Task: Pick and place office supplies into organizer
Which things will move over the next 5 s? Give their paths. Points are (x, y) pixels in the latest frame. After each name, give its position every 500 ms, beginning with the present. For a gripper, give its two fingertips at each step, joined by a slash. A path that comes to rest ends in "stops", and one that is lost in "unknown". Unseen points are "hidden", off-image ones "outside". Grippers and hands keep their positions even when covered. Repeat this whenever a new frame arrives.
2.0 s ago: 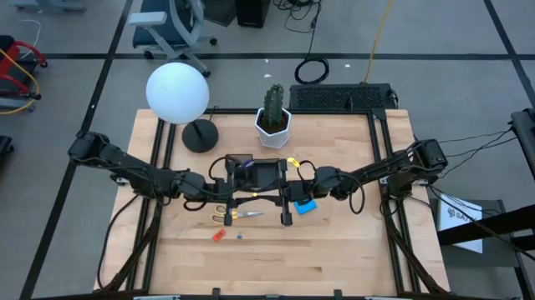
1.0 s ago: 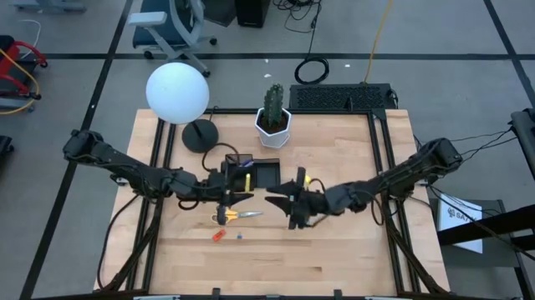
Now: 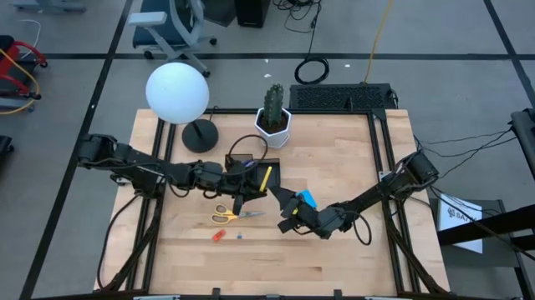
yellow highlighter: (266, 179) (268, 183) (272, 186) (273, 189) (272, 190) (269, 191) (269, 191) (273, 195) (273, 194) (268, 190) (261, 184)
robot's left gripper: (266, 191)/(266, 194) (269, 196)/(269, 198) (276, 200)/(276, 203) (274, 201)/(273, 204) (273, 202)/(273, 205) (273, 203)/(273, 206) (273, 203)/(273, 206) (277, 208)/(276, 211) (278, 209)/(277, 212) (277, 203)/(274, 215) (253, 173)/(256, 186)

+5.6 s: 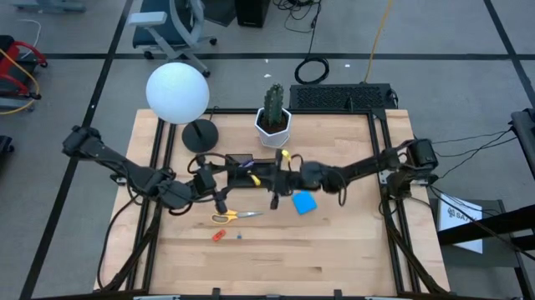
yellow highlighter: (254, 178) (258, 164) (251, 159) (244, 154) (241, 161) (239, 165) stops
robot's left gripper: (236, 166)/(242, 179) (225, 159)/(230, 172) (226, 162)/(228, 175) (226, 167)/(228, 180) (226, 167)/(227, 180) (225, 166)/(227, 179) (226, 171)/(227, 185) (227, 185)/(226, 200) (232, 195)/(231, 210) (244, 202)/(243, 217) (242, 207)/(240, 222)
robot's right gripper: (249, 177)/(249, 175) (251, 165)/(251, 163) (246, 156)/(246, 155) (239, 155)/(240, 154) (240, 158)/(241, 154) (240, 157)/(240, 152) (239, 167)/(239, 162) (251, 165)/(251, 160) (289, 131)/(292, 127) (319, 121)/(324, 118) (315, 122)/(319, 119)

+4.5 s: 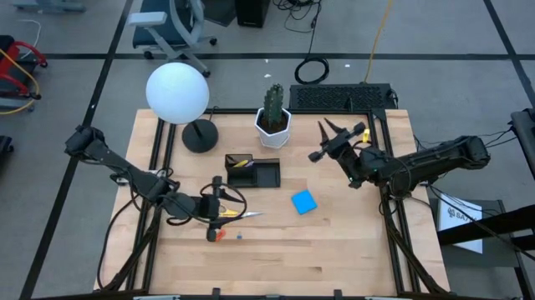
robot's left gripper: (244, 202)/(243, 217) (242, 207)/(240, 222) (239, 209)/(237, 224) (233, 208)/(232, 222) (227, 216)/(227, 229) (214, 218)/(215, 230) (213, 216)/(212, 228) (217, 218)/(216, 230) (218, 219)/(217, 229) (219, 221)/(219, 222) (221, 222)/(221, 223)

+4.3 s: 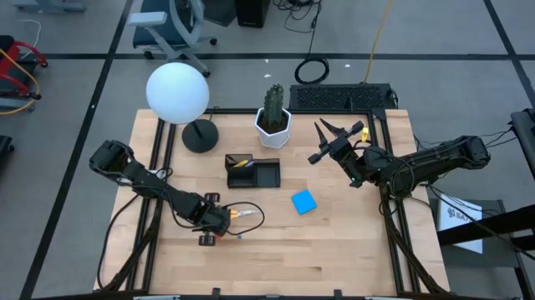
yellow-handled scissors: (234, 214) (236, 212) (239, 210) (242, 207) (249, 196) (247, 179) (248, 170) (254, 172) (263, 176) (268, 174) (272, 172)
robot's left gripper: (219, 220)/(218, 223) (220, 222)/(220, 222) (224, 223)/(224, 224) (233, 221)/(233, 222) (242, 213)/(242, 214) (243, 198)/(243, 199) (245, 192)/(245, 193) (248, 193)/(248, 194) (258, 199)/(258, 199) (262, 196)/(262, 197) (266, 193)/(266, 193)
robot's right gripper: (315, 122)/(319, 119) (315, 122)/(319, 119) (315, 122)/(319, 119) (315, 122)/(319, 119) (315, 122)/(319, 119) (298, 143)/(300, 138) (294, 176)/(295, 172) (289, 189)/(291, 186) (279, 193)/(281, 198) (276, 189)/(276, 192) (274, 184)/(274, 185)

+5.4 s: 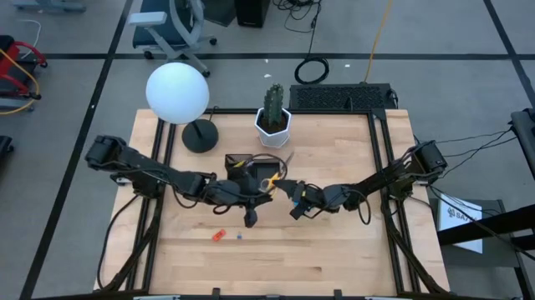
yellow-handled scissors: (277, 175) (281, 174) (283, 173) (278, 172) (273, 171) (263, 168) (246, 159) (243, 151) (241, 151) (239, 150) (235, 152)
robot's left gripper: (272, 196)/(272, 197) (277, 199)/(277, 199) (278, 198)/(278, 200) (261, 190)/(262, 196) (240, 176)/(243, 182) (228, 167)/(231, 173) stops
robot's right gripper: (274, 181)/(273, 181) (273, 182)/(272, 181) (272, 178)/(271, 177) (273, 174)/(273, 173) (267, 175)/(267, 173) (265, 165)/(265, 163) (240, 160)/(240, 158) (237, 153)/(237, 151) (237, 152)/(237, 150) (233, 150)/(233, 148) (232, 150)/(232, 145)

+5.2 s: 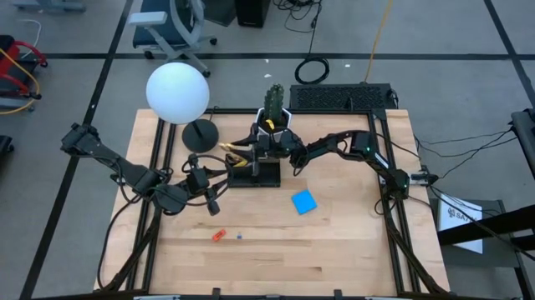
robot's left gripper: (230, 171)/(232, 177) (229, 173)/(232, 179) (231, 183)/(232, 189) stops
robot's right gripper: (231, 150)/(231, 144) (236, 161)/(235, 155) (264, 178)/(263, 172) (276, 177)/(276, 170) (297, 199)/(296, 193) (309, 211)/(308, 206) (311, 213)/(310, 208) (310, 209)/(309, 205) (309, 208)/(309, 204) (309, 205)/(307, 201) (305, 203)/(305, 199)

